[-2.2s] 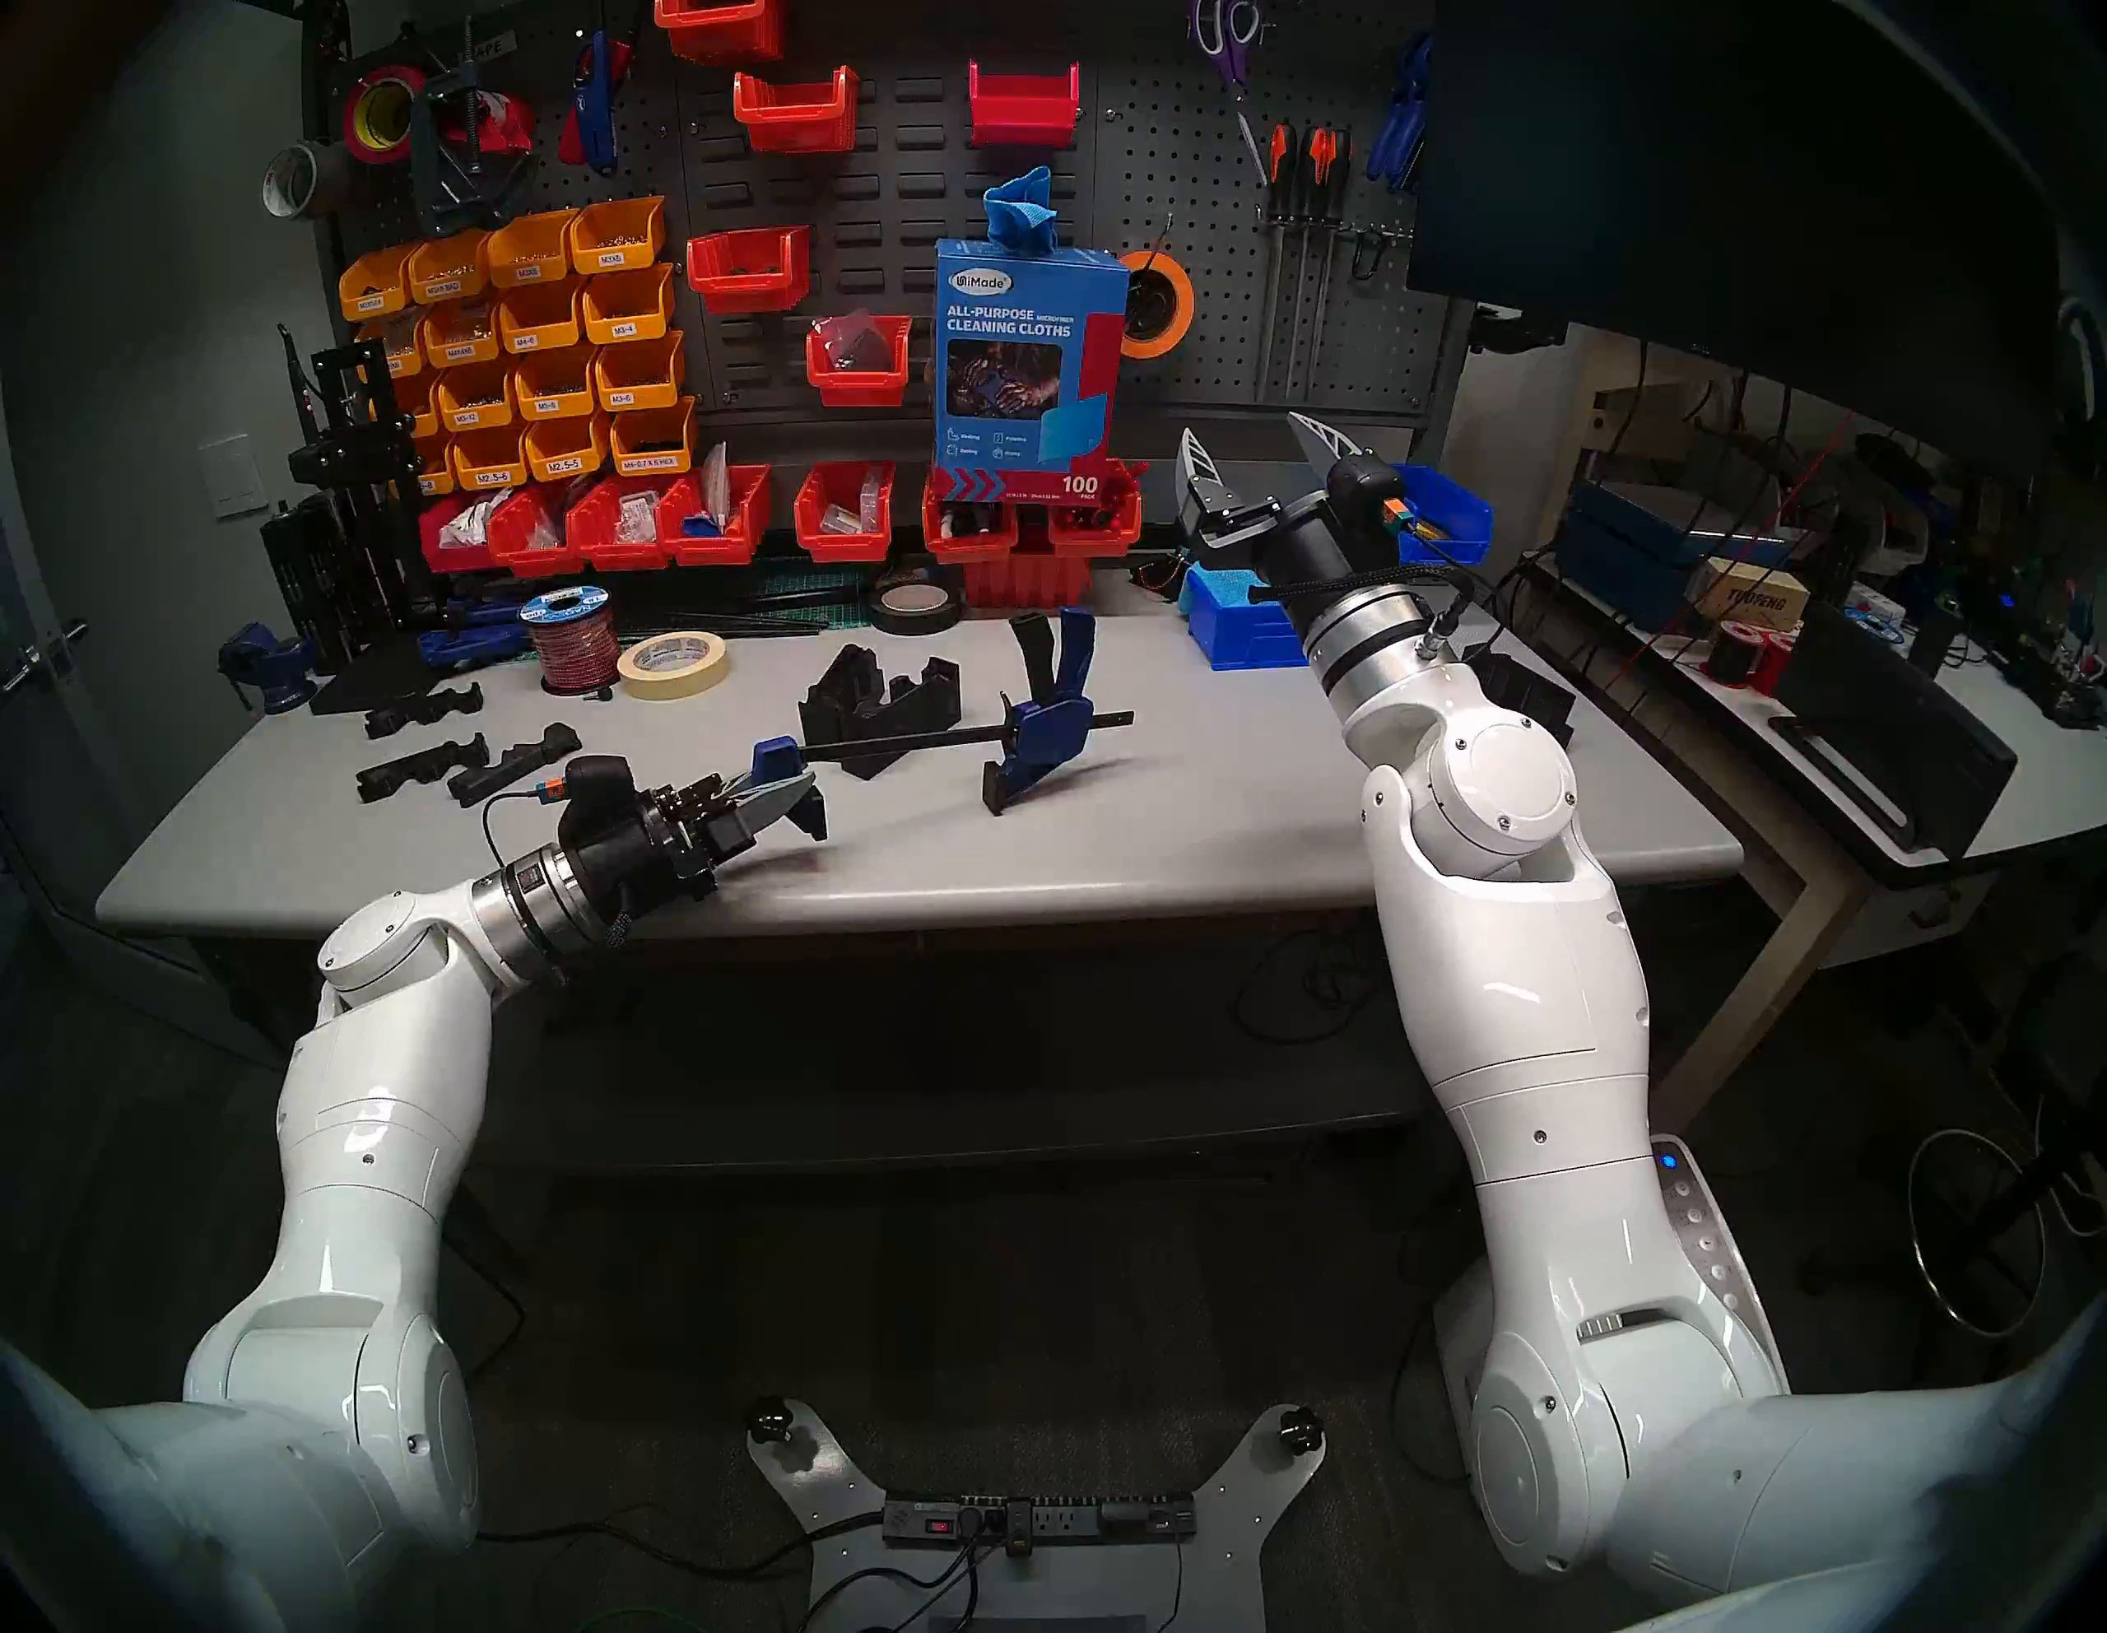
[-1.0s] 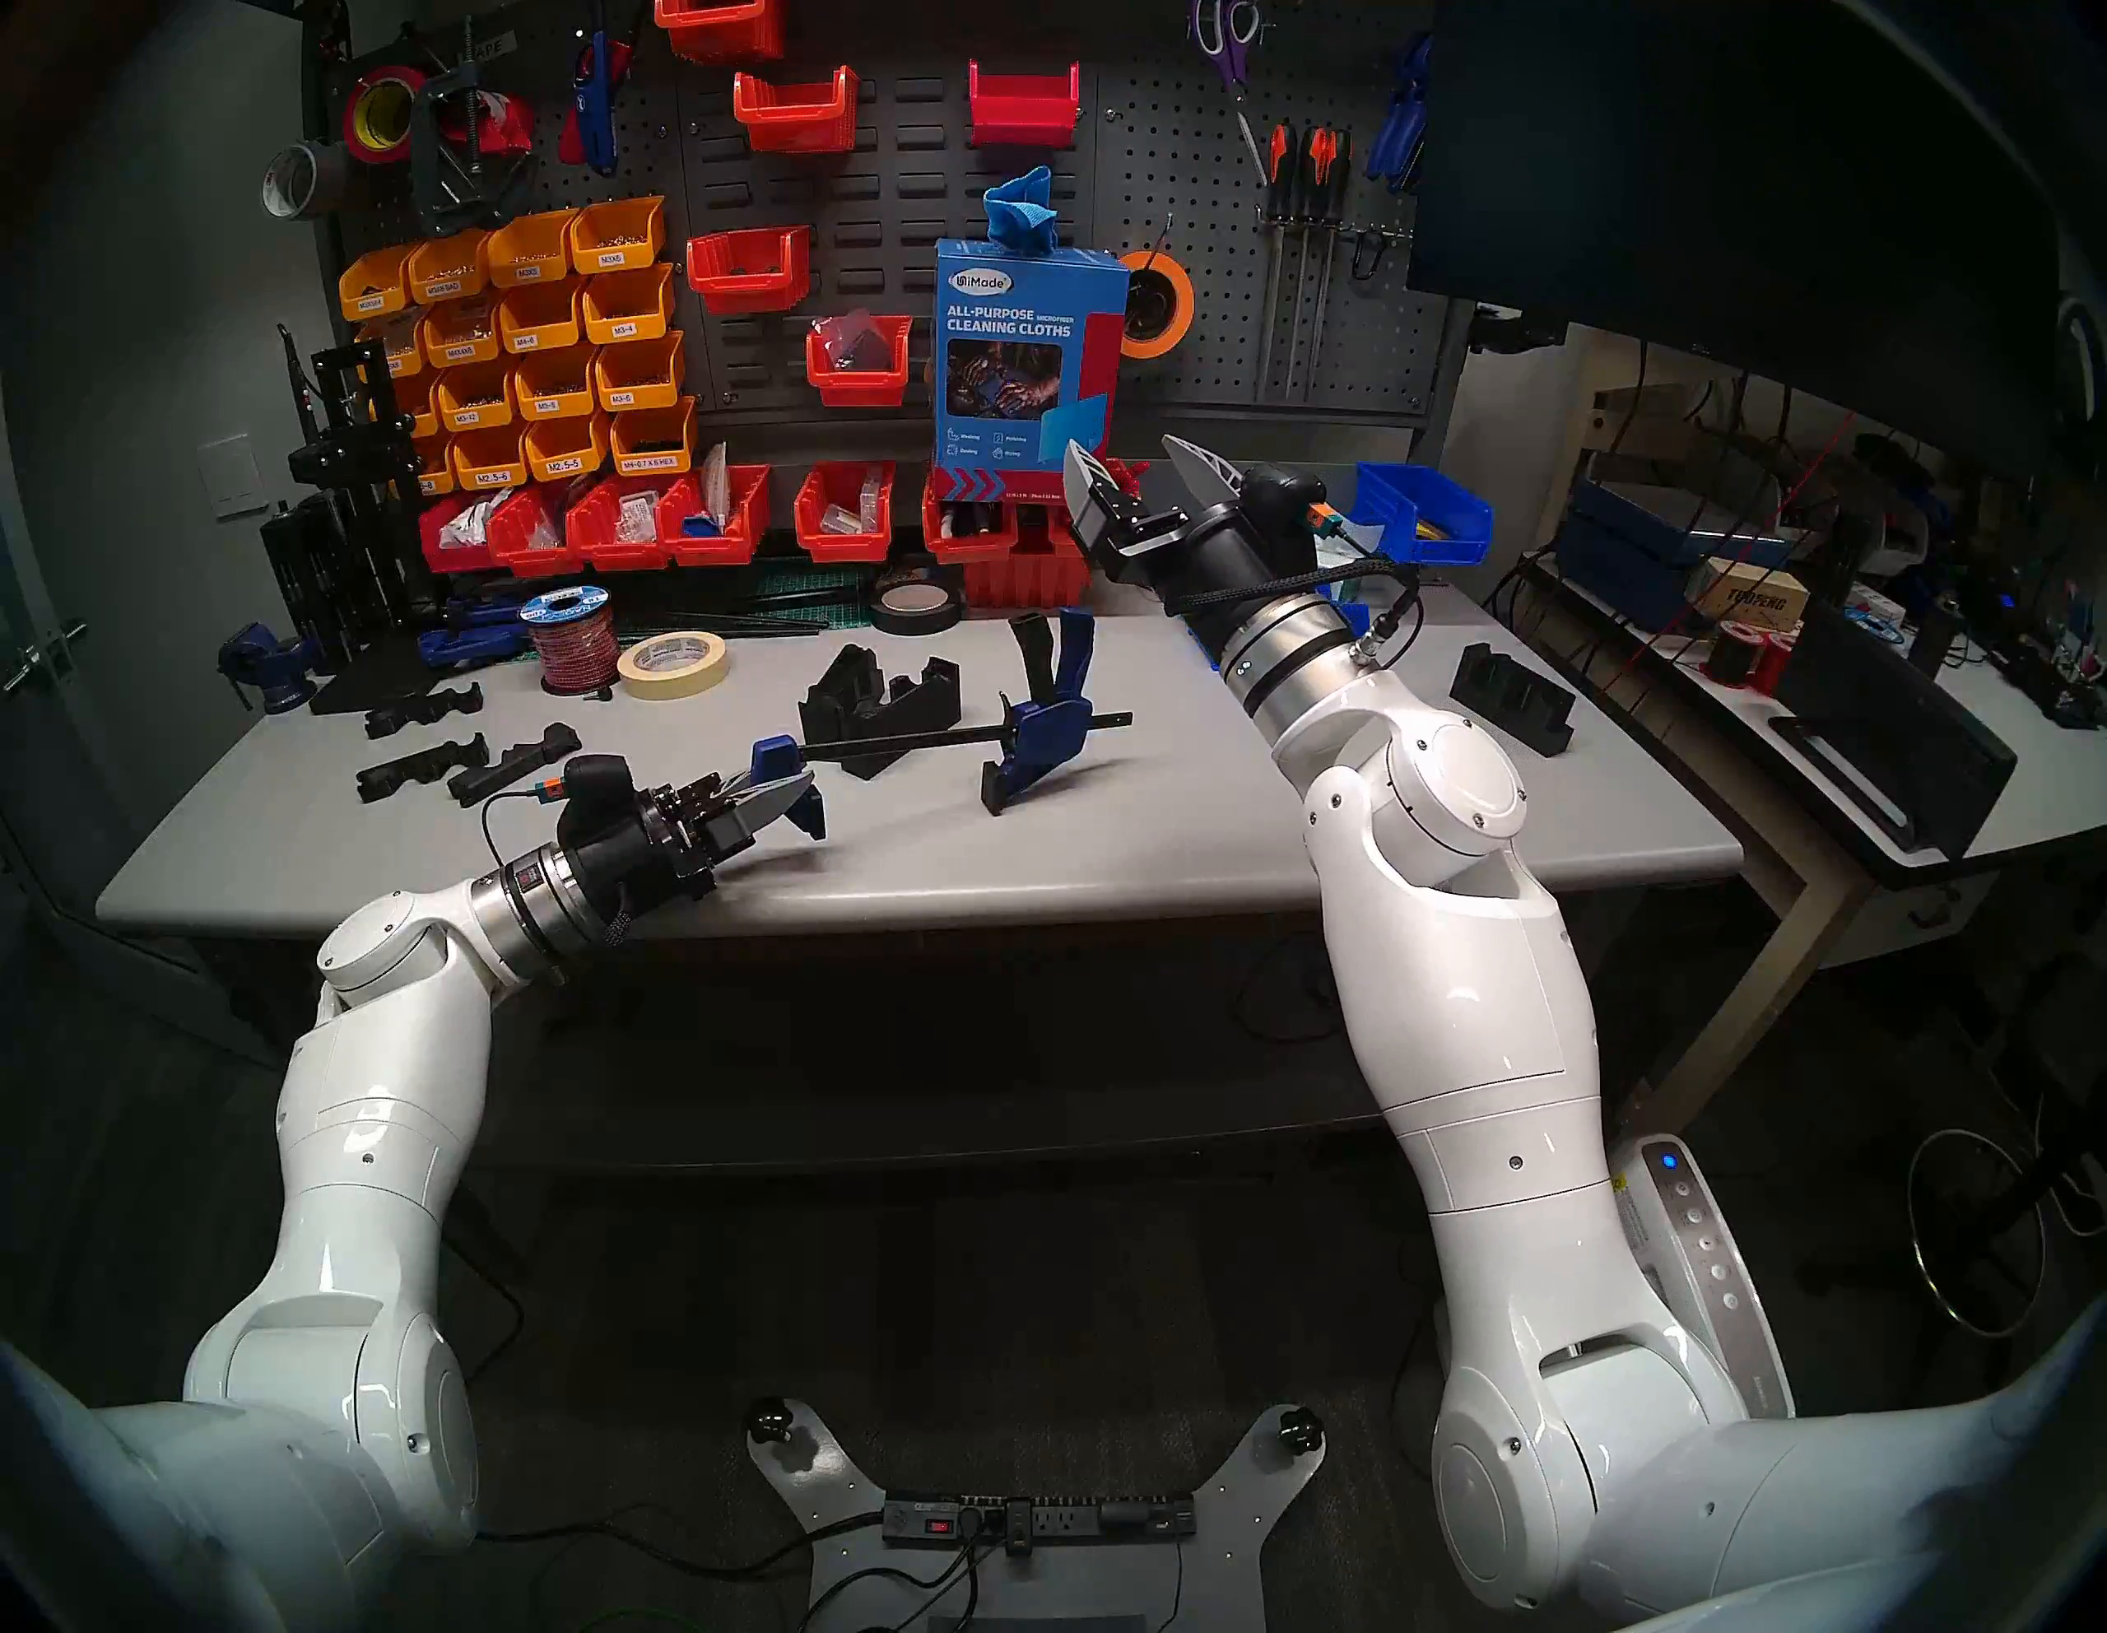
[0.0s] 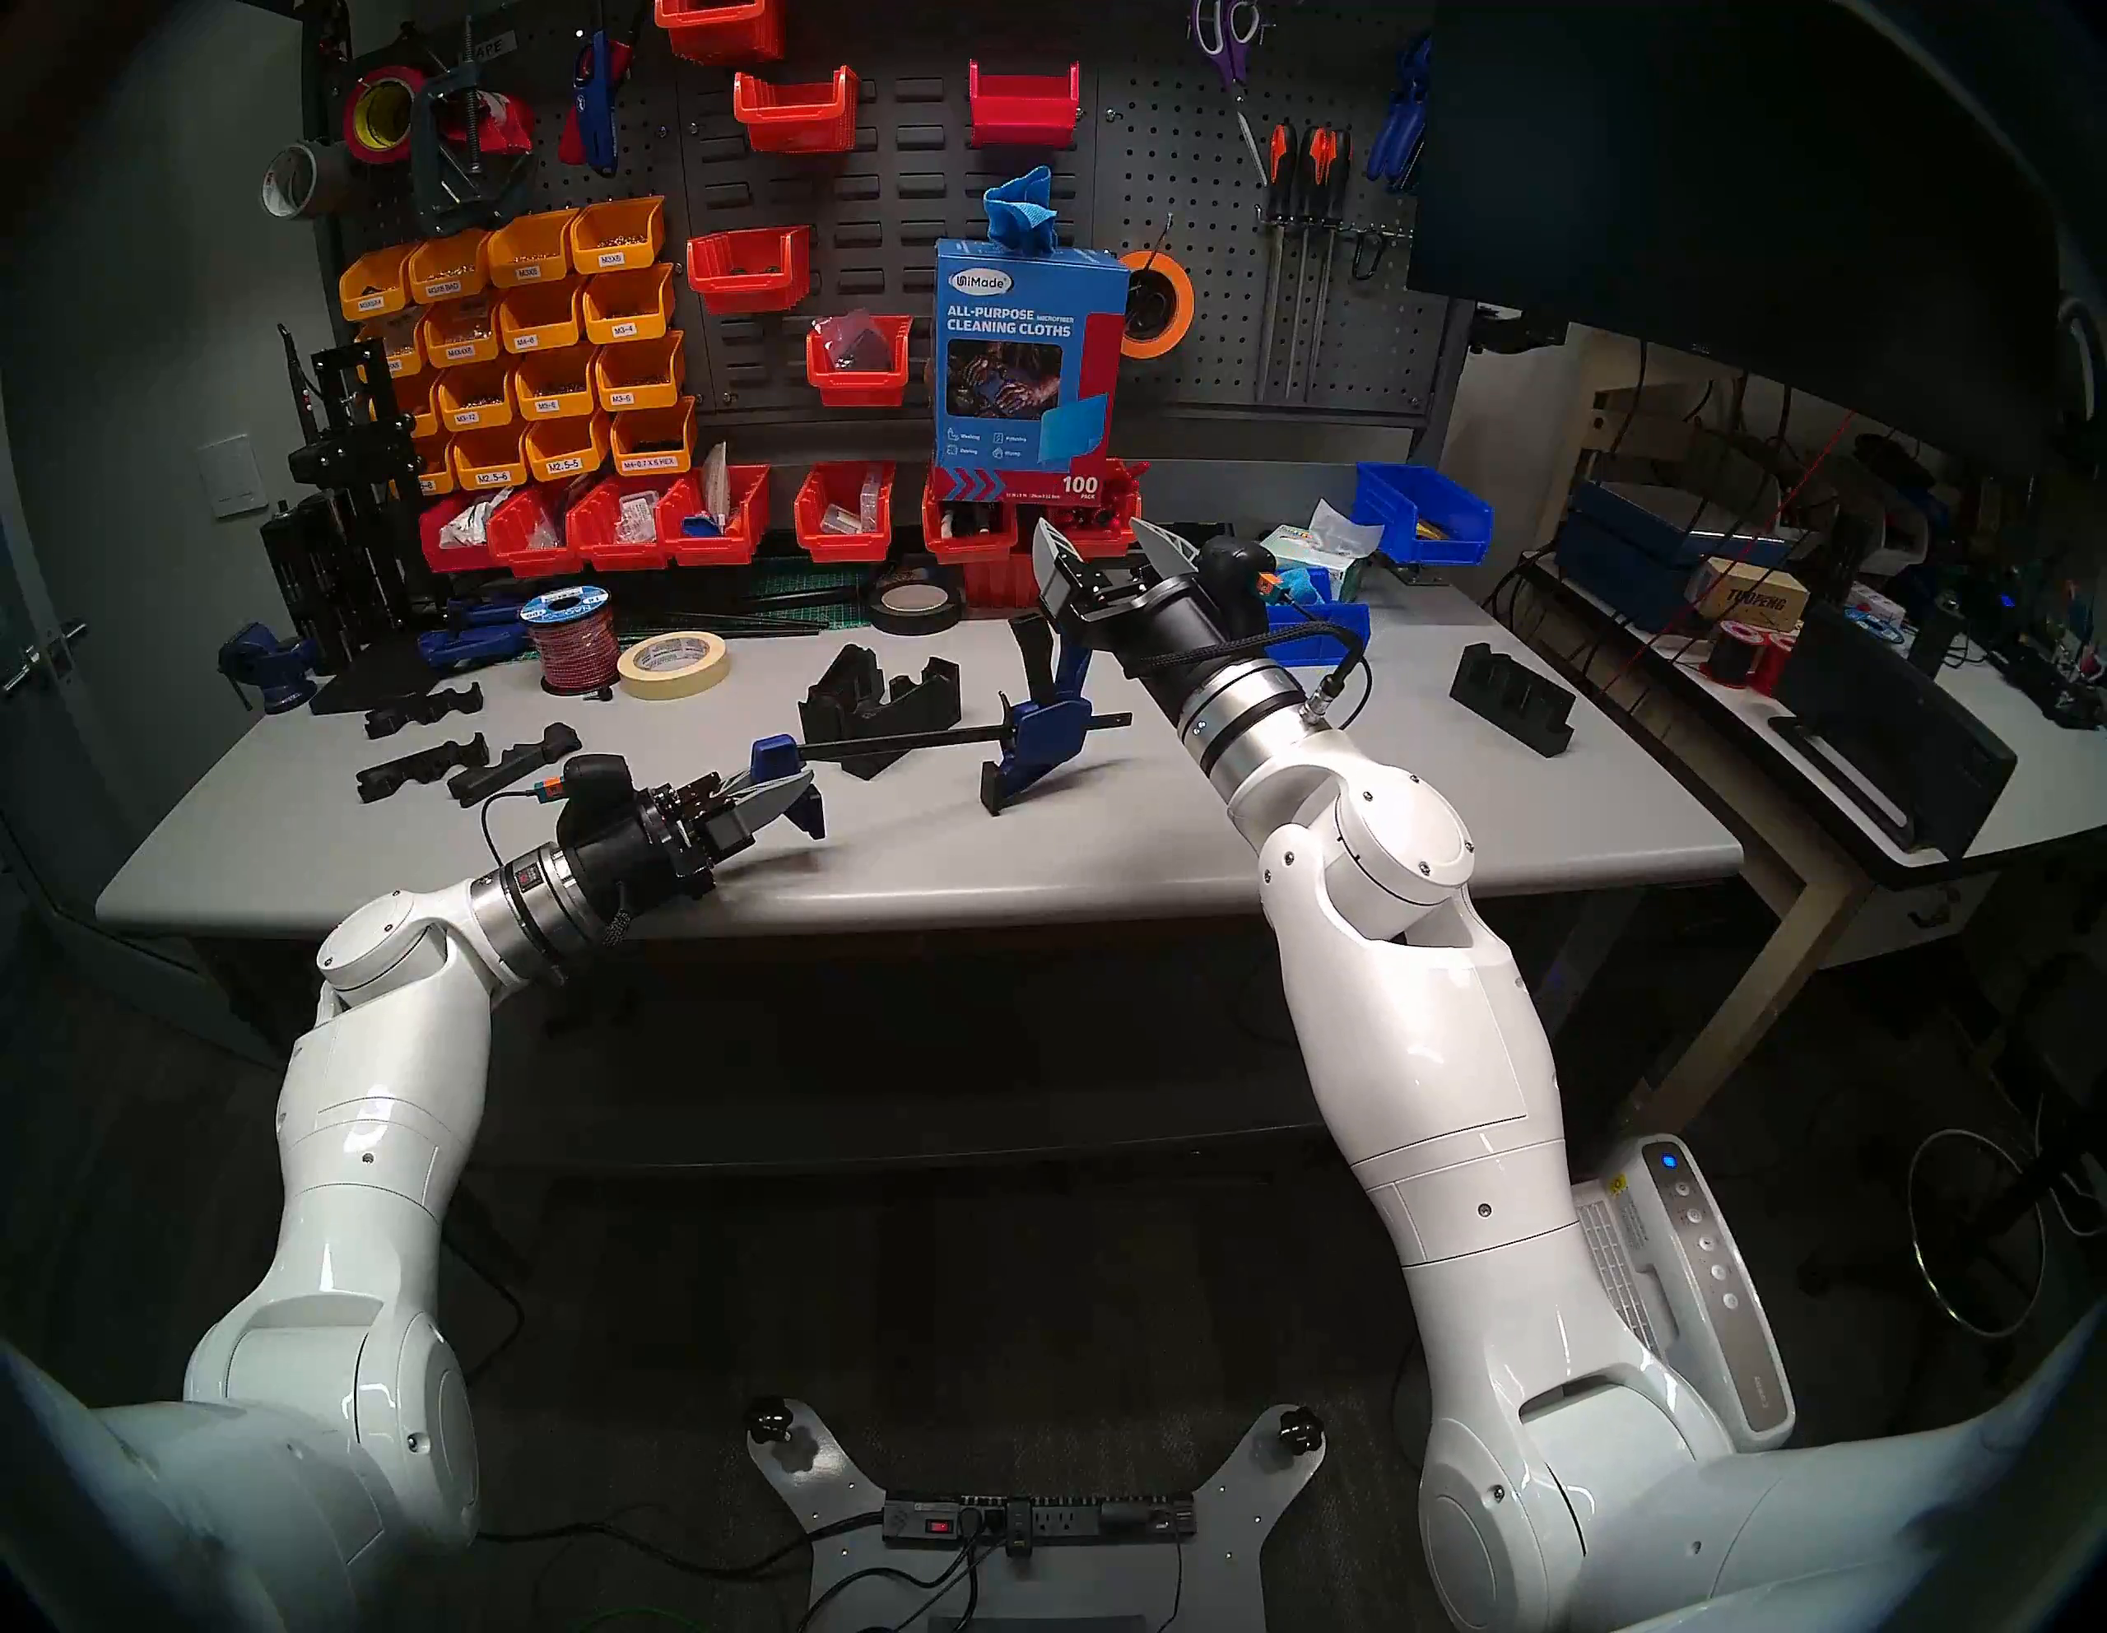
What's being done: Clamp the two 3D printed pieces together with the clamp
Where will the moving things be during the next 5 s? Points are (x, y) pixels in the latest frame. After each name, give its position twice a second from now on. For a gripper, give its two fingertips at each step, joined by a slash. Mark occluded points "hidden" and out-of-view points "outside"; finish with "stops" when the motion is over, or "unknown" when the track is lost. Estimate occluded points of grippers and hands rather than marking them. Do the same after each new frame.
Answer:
robot's right gripper: (1157, 555)/(1071, 557) (1147, 583)/(1063, 585) (1140, 616)/(1056, 619) (1135, 627)/(1052, 631) (1138, 629)/(1056, 631) (1121, 631)/(1039, 636) (1068, 637)/(982, 650) (1065, 632)/(972, 654) (1041, 633)/(943, 666) (1059, 632)/(961, 669) (1097, 626)/(1001, 661)

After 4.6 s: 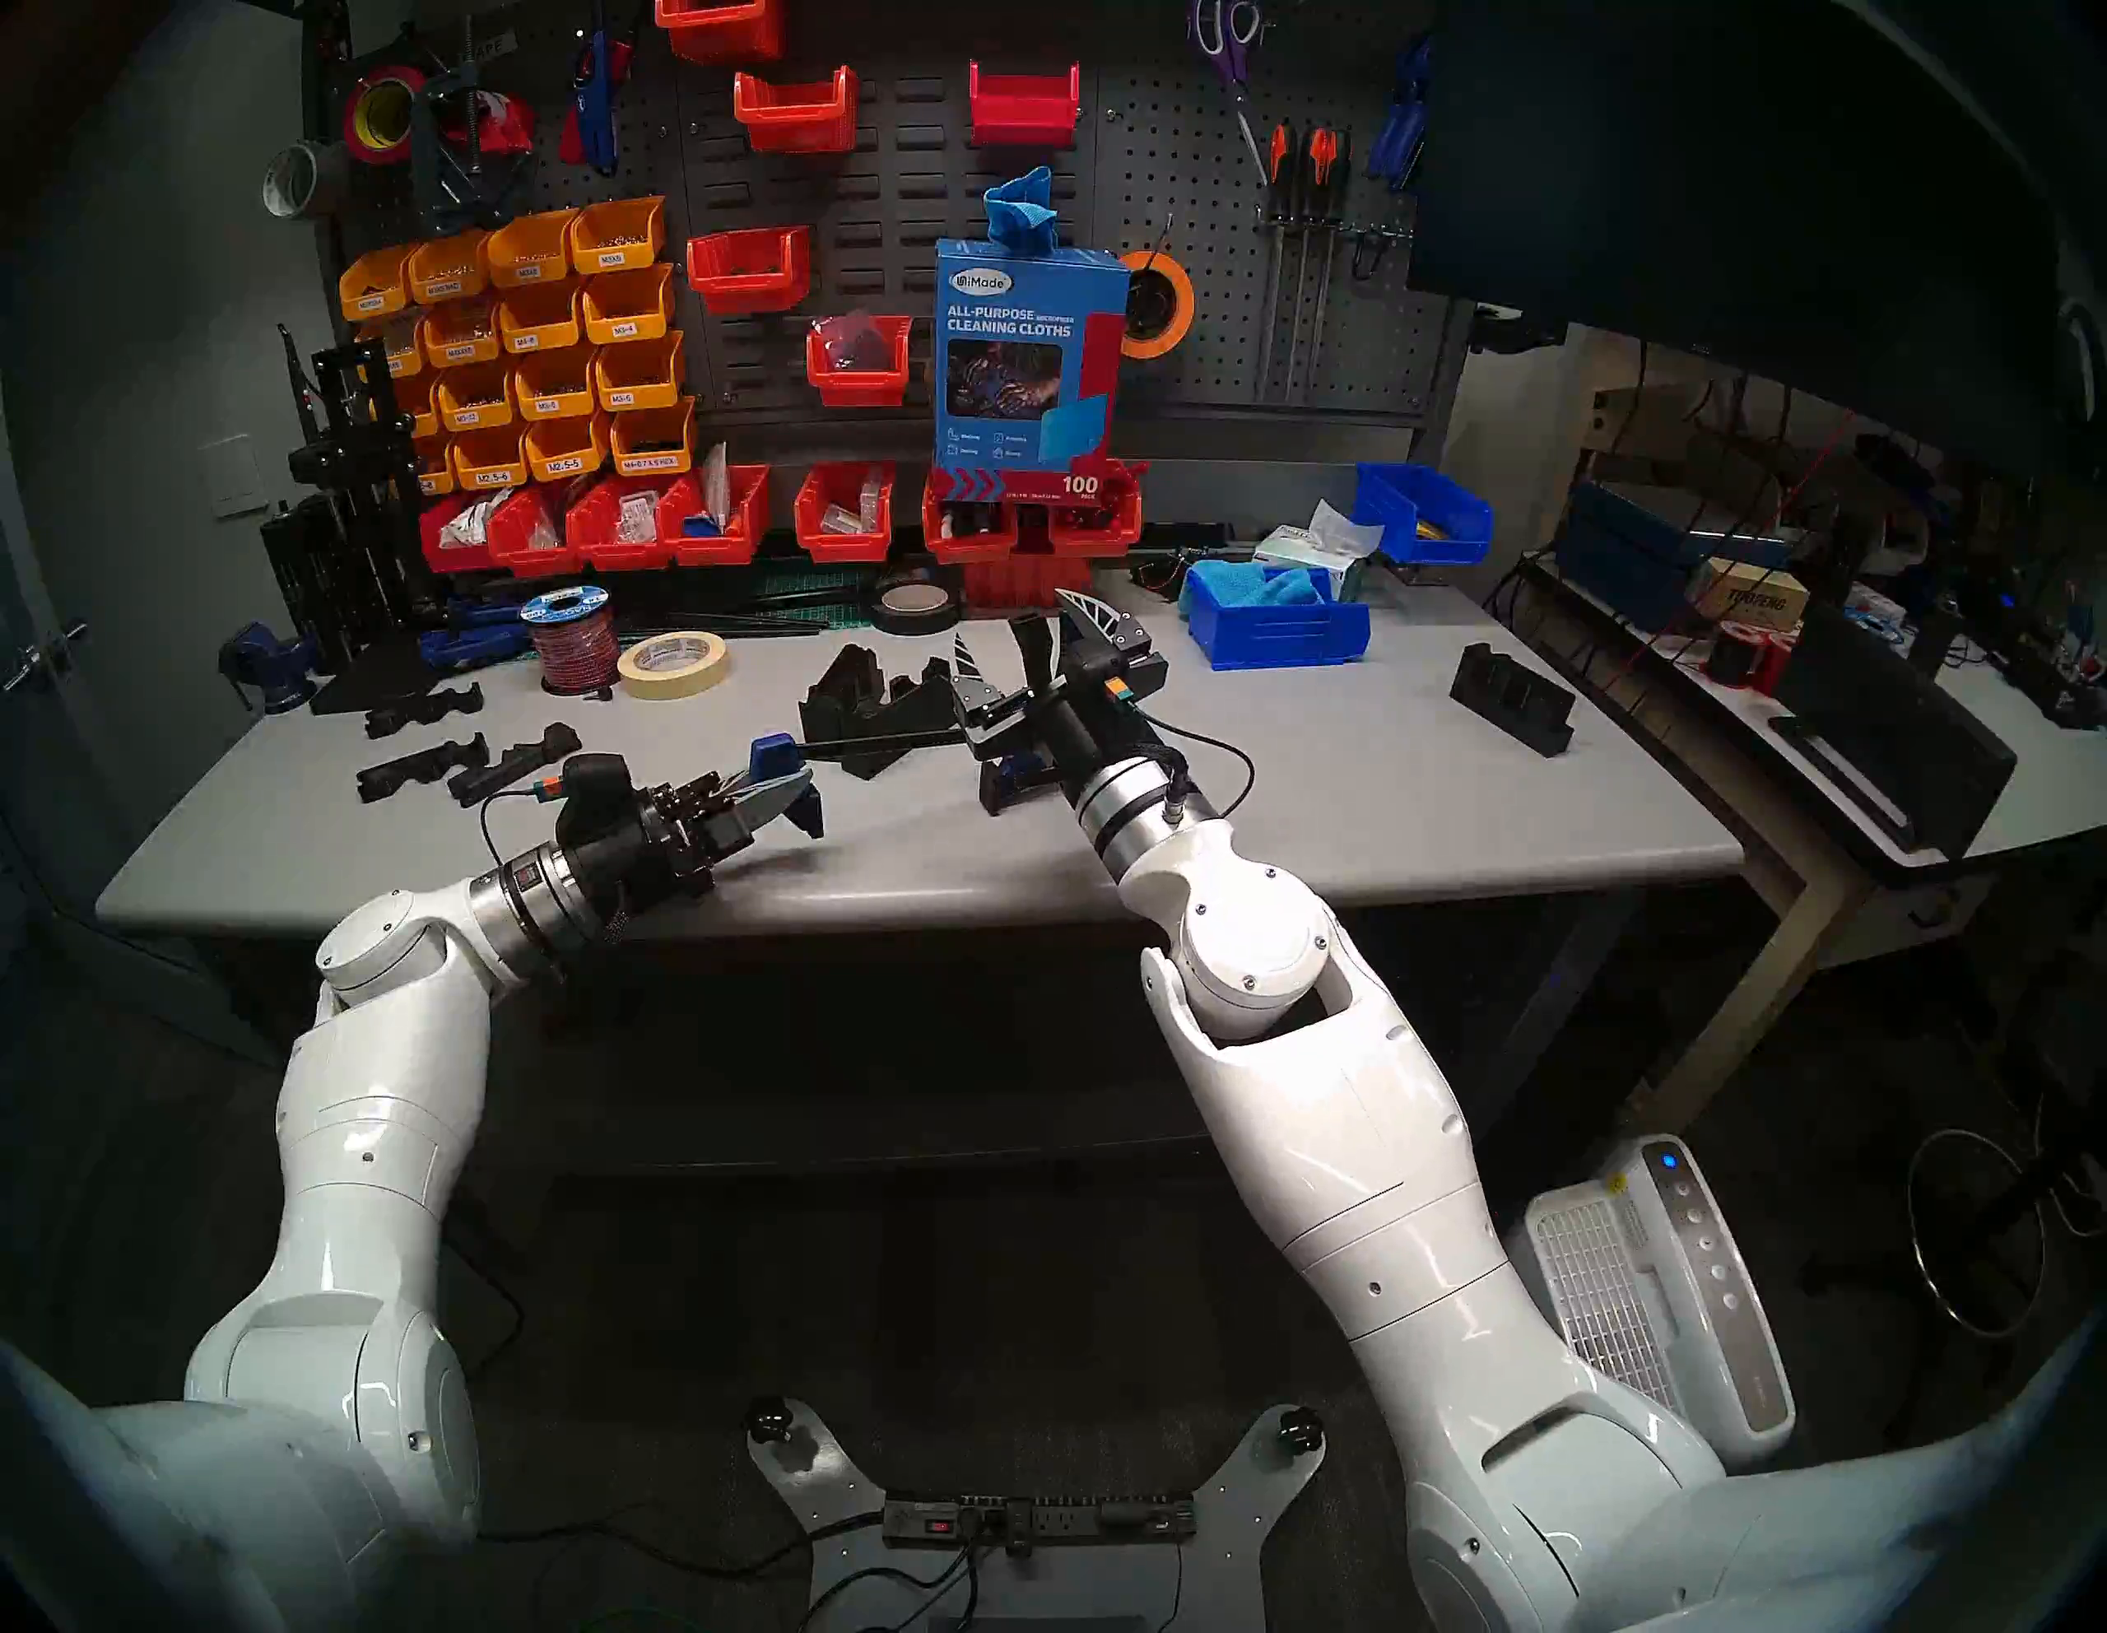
robot's right gripper: (1073, 628)/(975, 665) (1097, 628)/(1001, 663) (1092, 639)/(997, 670) (1092, 636)/(995, 665) (1117, 637)/(1019, 659) (1089, 656)/(994, 675) (1073, 654)/(977, 671) (1056, 683)/(963, 702) stops

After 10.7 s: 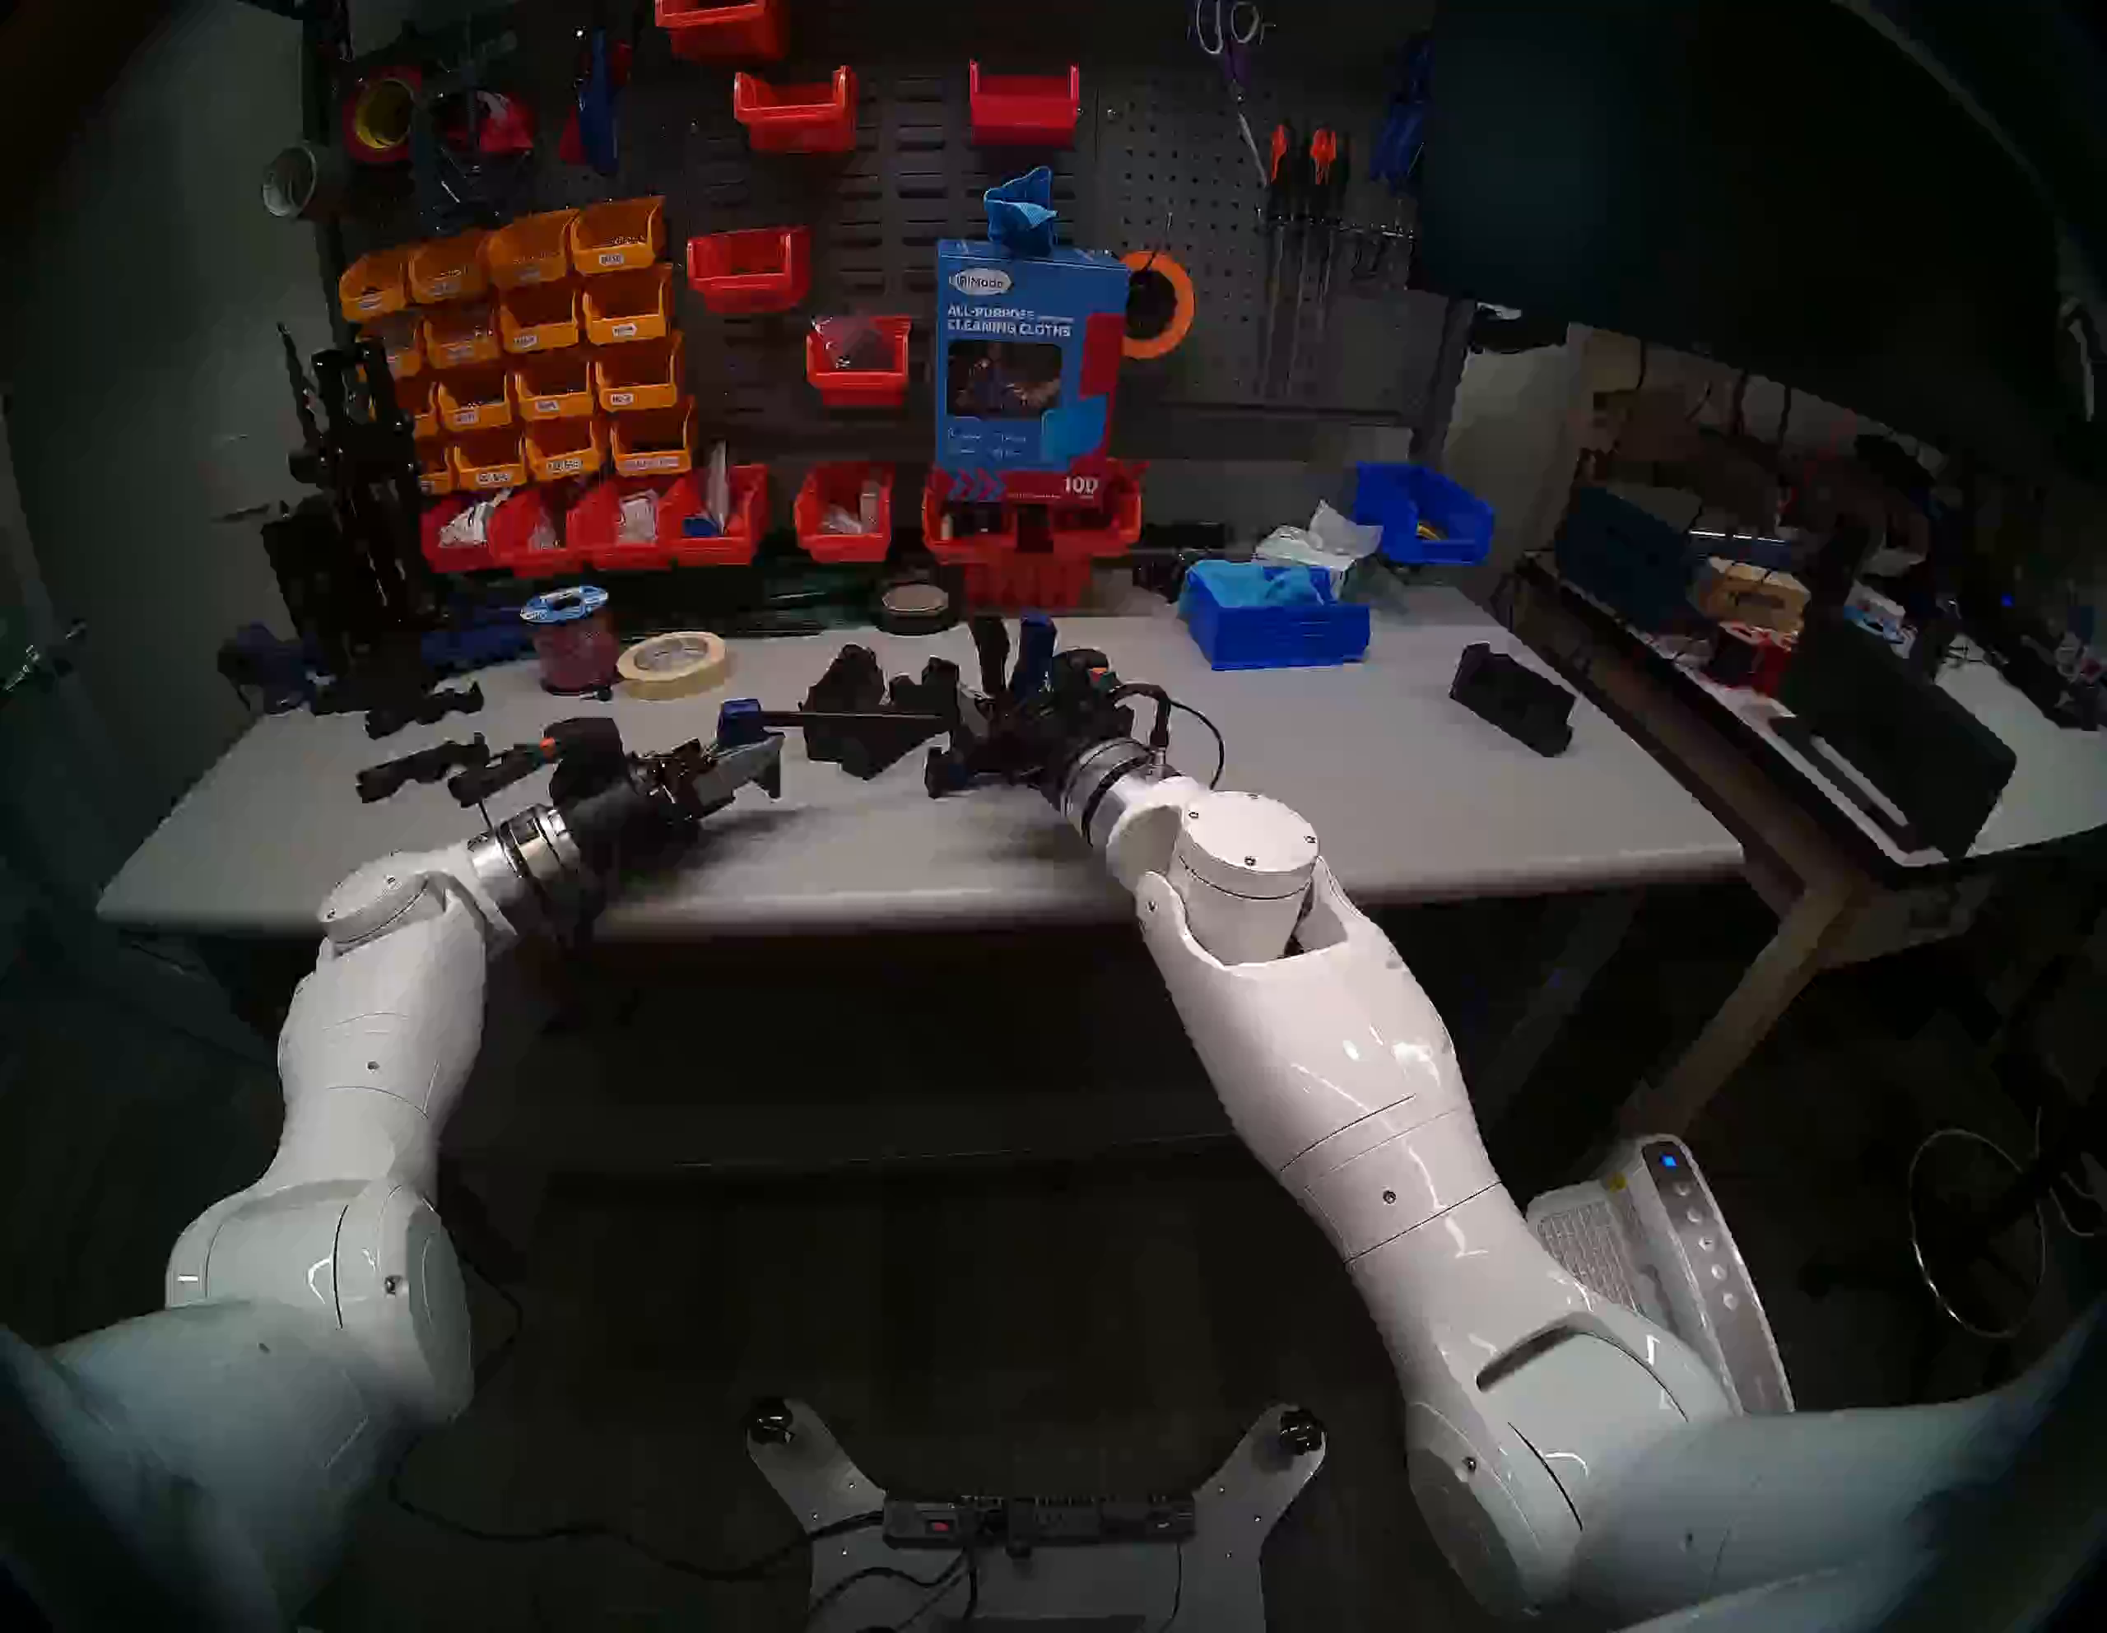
blue and black bar clamp: (915, 714) (904, 711) (898, 711) (895, 712) (895, 714) (895, 712) (891, 709) (889, 705) (886, 694) (899, 657) (905, 625)
robot's left gripper: (731, 753)/(734, 756) (716, 742)/(719, 745) (708, 744)/(711, 747) (707, 750)/(710, 752) (712, 756)/(714, 759) (715, 754)/(717, 755) (704, 741)/(706, 743) (701, 735)/(703, 737) (701, 733)/(704, 735) (702, 691)/(704, 693) (710, 648)/(712, 650)
robot's right gripper: (1028, 697)/(989, 704) (1018, 702)/(979, 709) (1010, 702)/(972, 710) (1006, 702)/(968, 710) (1005, 699)/(967, 707) (1008, 697)/(970, 705) (1000, 700)/(963, 707) (999, 700)/(963, 707) (998, 681)/(961, 690) (1003, 647)/(966, 656) (1015, 615)/(976, 624)

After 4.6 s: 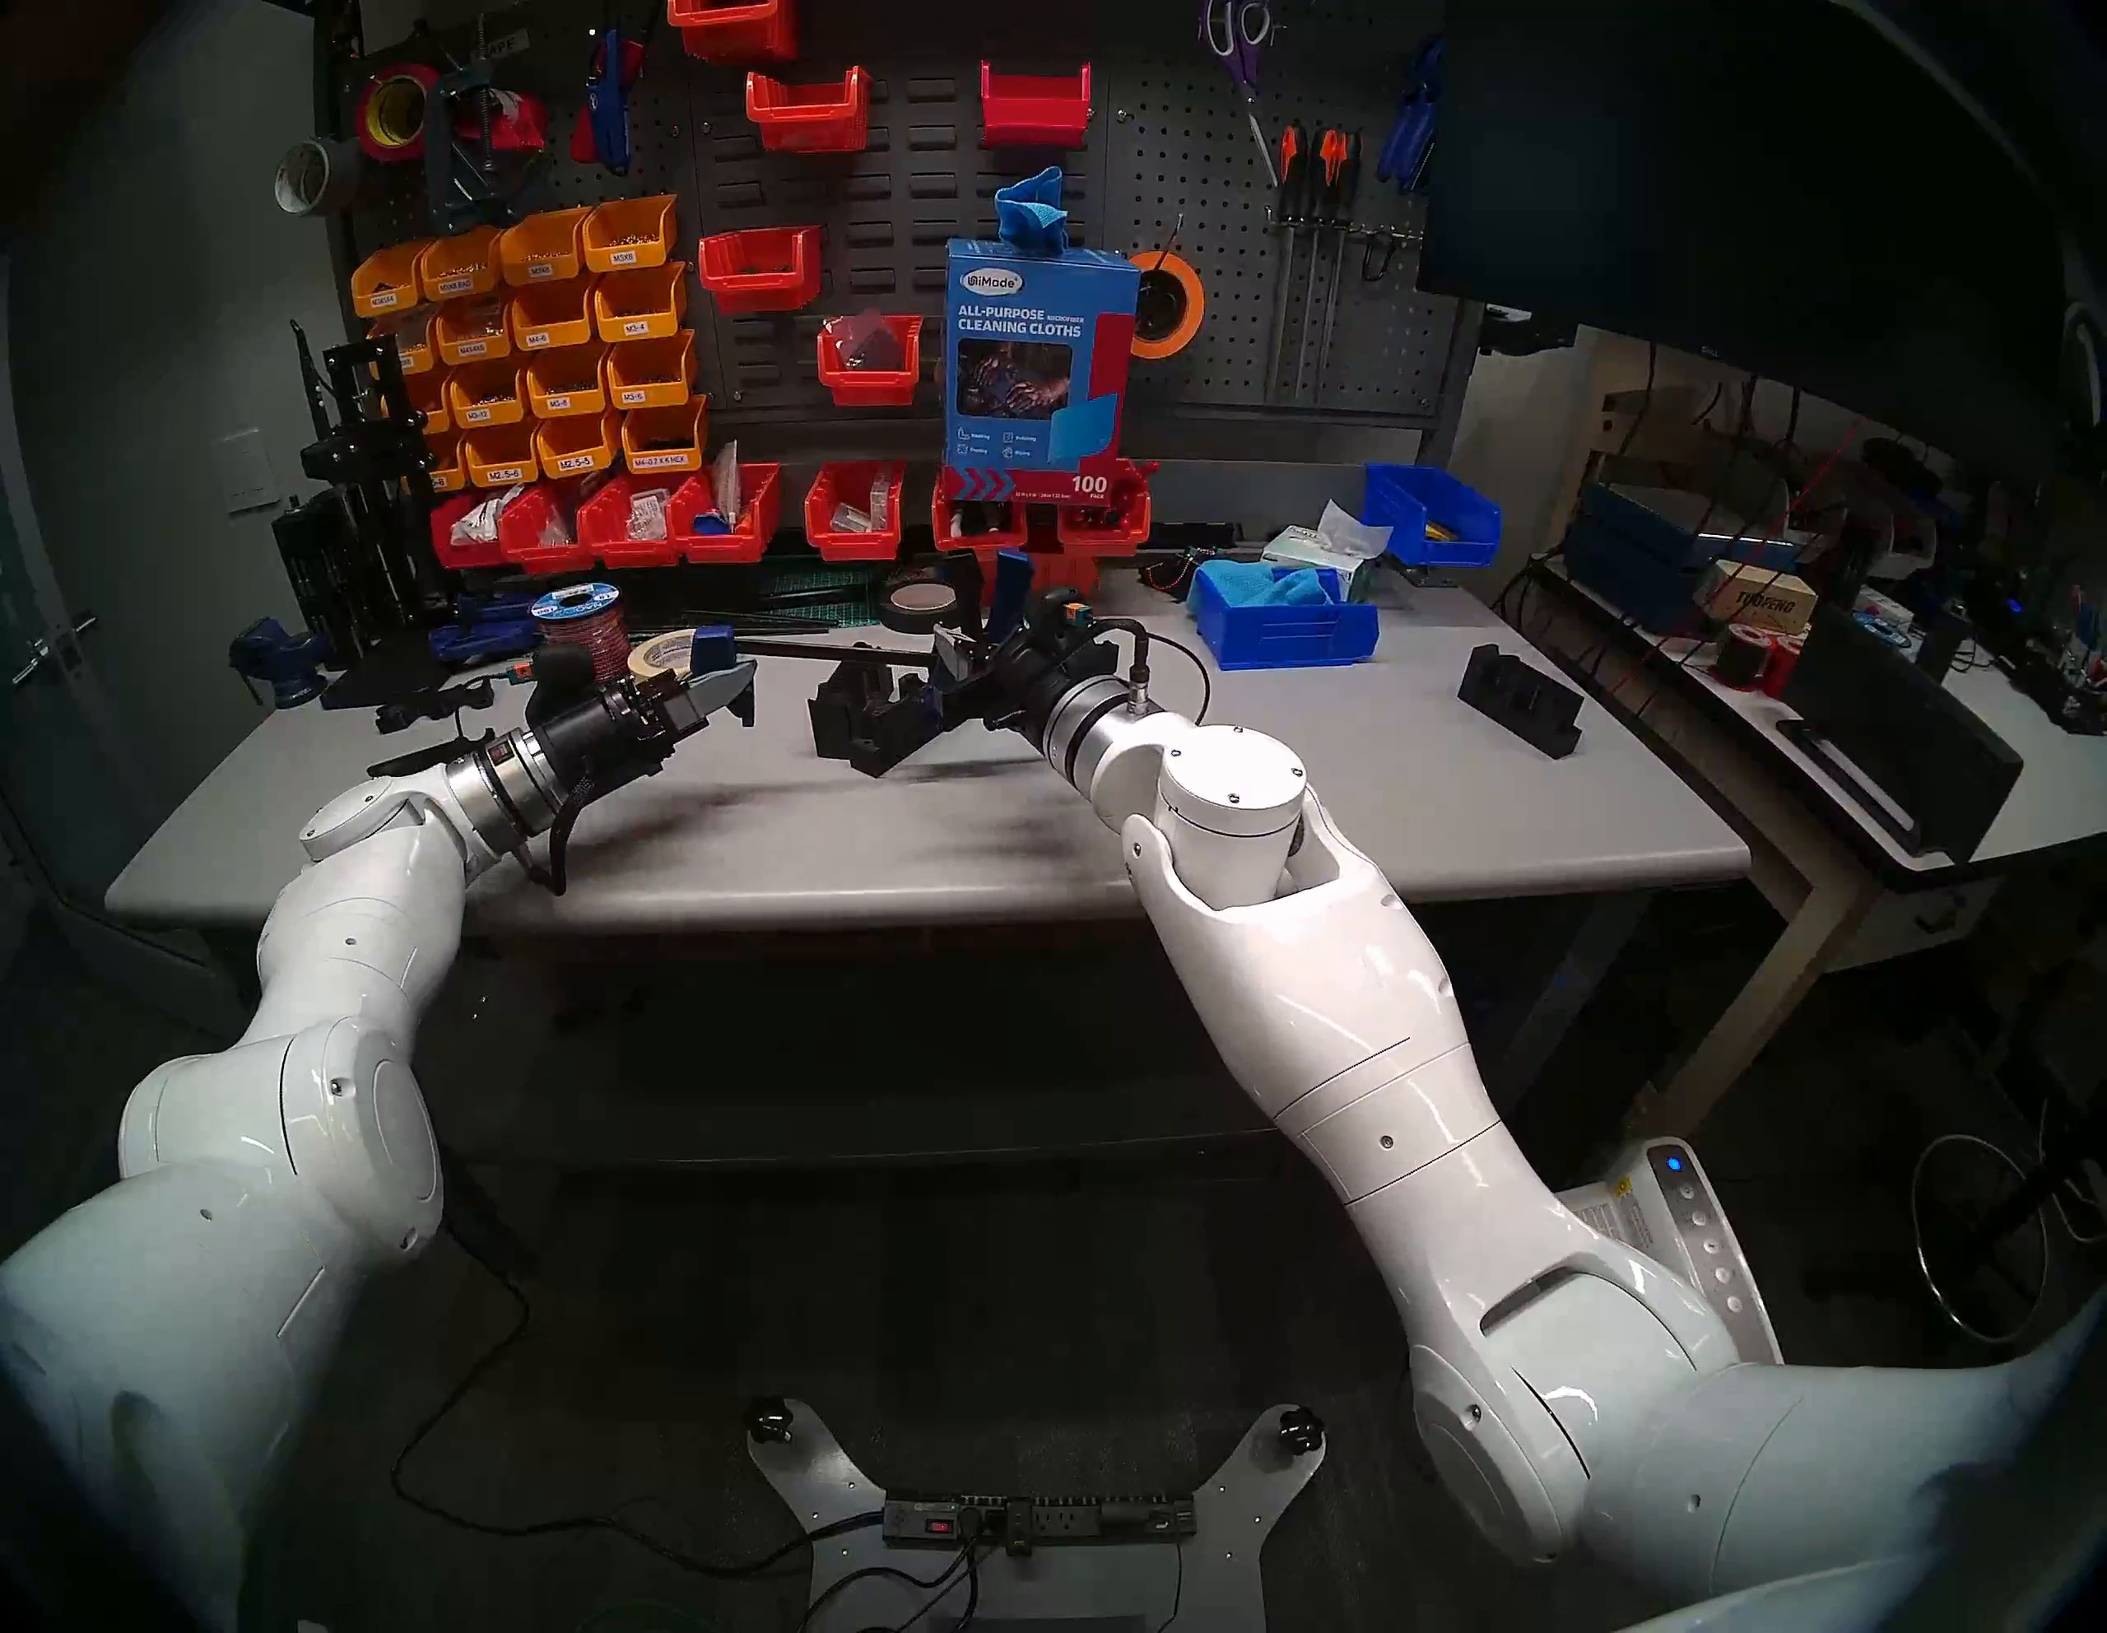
blue and black bar clamp: (902, 649) (905, 619) (906, 614) (895, 606) (892, 605) (894, 607) (898, 608) (909, 602) (913, 598) (920, 591) (927, 587)
robot's left gripper: (706, 678)/(708, 680) (710, 645)/(713, 647) (714, 632)/(717, 634) (705, 601)/(710, 602) (706, 600)/(710, 600) (709, 606)/(713, 606) (717, 618)/(721, 618) (727, 618)/(731, 618) (730, 603)/(734, 602) (731, 592)/(736, 591) (747, 583)/(751, 582)
robot's right gripper: (1008, 635)/(970, 645) (1015, 615)/(977, 624) (1018, 615)/(980, 623) (1006, 612)/(971, 620) (999, 614)/(977, 620) (1001, 613)/(979, 619) (1006, 612)/(984, 619) (1015, 608)/(993, 615) (1018, 605)/(995, 612) (1016, 601)/(993, 608) (1033, 594)/(1010, 602)

